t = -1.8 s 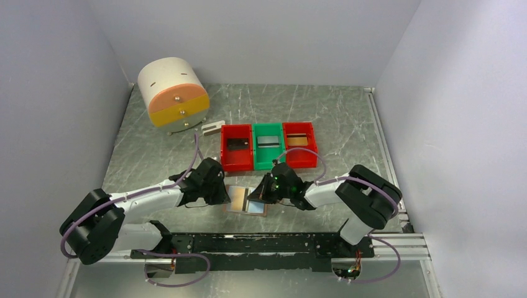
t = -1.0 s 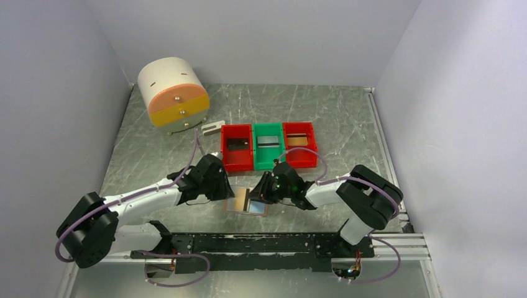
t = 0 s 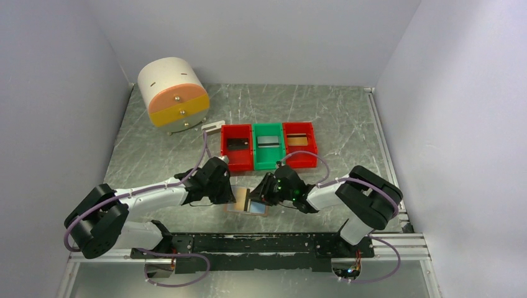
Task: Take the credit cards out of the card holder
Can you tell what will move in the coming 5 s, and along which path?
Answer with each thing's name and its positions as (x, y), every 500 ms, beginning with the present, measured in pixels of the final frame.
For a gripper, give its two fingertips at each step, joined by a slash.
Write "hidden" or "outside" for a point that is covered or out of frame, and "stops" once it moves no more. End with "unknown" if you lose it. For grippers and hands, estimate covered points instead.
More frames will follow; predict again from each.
gold card with black stripe: (243, 199) (244, 199) (246, 199) (247, 199) (249, 198) (258, 189) (267, 173) (284, 152) hidden hidden hidden
robot's left gripper: (233, 201)/(235, 201) (234, 201)/(235, 201) (234, 201)/(236, 201) (236, 201)/(238, 200) (236, 200)/(238, 200) (229, 196)/(236, 195) (218, 185)/(234, 182) (198, 175)/(221, 168) (168, 161)/(190, 150) stops
robot's right gripper: (248, 196)/(252, 199) (248, 198)/(250, 199) (253, 198)/(253, 198) (249, 196)/(251, 198) (254, 195)/(254, 195) (262, 186)/(262, 186) (271, 172)/(271, 172) (287, 154)/(288, 154) (300, 139)/(300, 139) stops

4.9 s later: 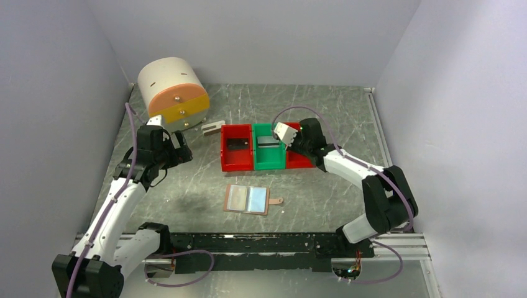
robot's right gripper: (298, 142)/(298, 142) (297, 140)/(297, 140) (295, 139)/(295, 138) (293, 143)/(294, 139) (297, 141)/(299, 136) (298, 134)/(301, 134) (298, 149)/(299, 150) (296, 147)/(297, 148) (295, 144)/(296, 144) (295, 144)/(297, 144) (290, 152)/(292, 152)

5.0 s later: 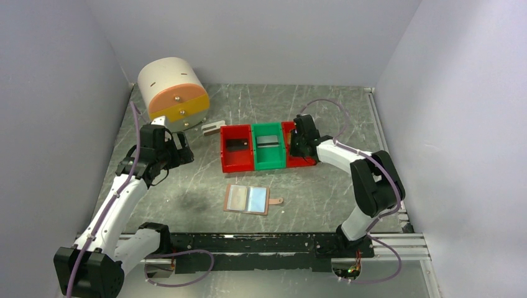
robot's left gripper: (170, 161)/(192, 155) (171, 161)/(193, 155) (164, 158)/(187, 150) (160, 157)/(183, 148) (160, 157)/(183, 149) (160, 157)/(183, 149) (161, 158)/(184, 149) (181, 159)/(201, 154) (222, 178)/(236, 177) (233, 187)/(241, 184) (235, 192)/(242, 188)
robot's right gripper: (289, 152)/(292, 152) (286, 149)/(295, 149) (244, 190)/(260, 188) (230, 197)/(247, 193) (231, 199)/(248, 195) (230, 199)/(247, 195) (230, 199)/(243, 196) (234, 196)/(245, 195) stops

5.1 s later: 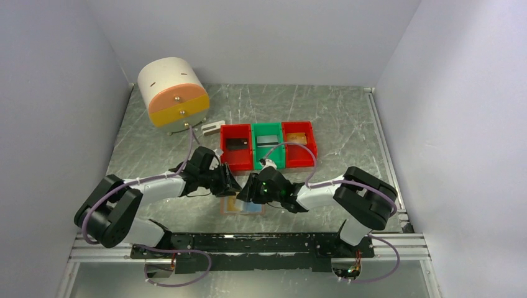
robot's left gripper: (236, 194)/(242, 190) (242, 194)/(247, 192) (254, 193)/(260, 191) (245, 185)/(256, 183) (214, 185)/(233, 178) (213, 197)/(225, 192) (215, 200)/(224, 196) (225, 199)/(232, 197) (227, 205)/(231, 203) stops
robot's right gripper: (237, 196)/(245, 197) (239, 196)/(250, 197) (255, 186)/(268, 188) (262, 179)/(275, 183) (254, 186)/(269, 189) (241, 198)/(249, 199) (240, 205)/(248, 205) (241, 202)/(246, 202) stops

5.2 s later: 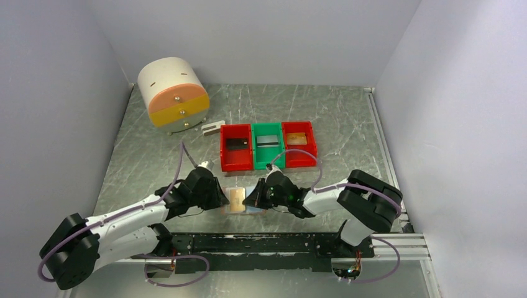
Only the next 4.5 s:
robot's left gripper: (224, 203)/(229, 202) (234, 196)/(239, 195) (232, 199)/(235, 198) (232, 199)/(235, 199) (235, 194)/(239, 194) (236, 199)/(239, 199) stops

